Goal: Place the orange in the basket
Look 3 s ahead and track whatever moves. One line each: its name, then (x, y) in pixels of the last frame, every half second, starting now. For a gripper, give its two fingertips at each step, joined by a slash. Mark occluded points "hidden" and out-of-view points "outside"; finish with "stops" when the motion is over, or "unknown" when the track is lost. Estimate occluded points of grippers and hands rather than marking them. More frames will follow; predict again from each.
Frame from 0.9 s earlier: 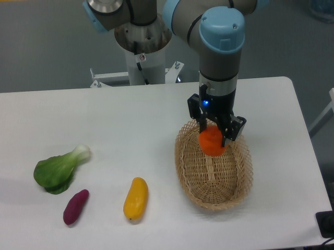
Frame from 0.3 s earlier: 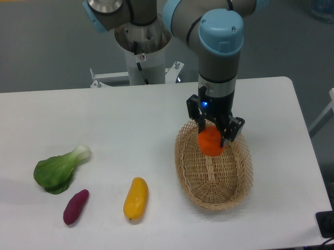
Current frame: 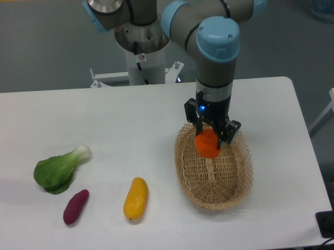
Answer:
orange: (209, 144) (205, 159) (197, 163) stops
gripper: (218, 144)/(201, 135) (213, 162)/(198, 153) (206, 165)/(192, 155) (206, 165)/(189, 154) (213, 166)/(189, 150) (223, 164)/(198, 149) (230, 159)/(204, 143)

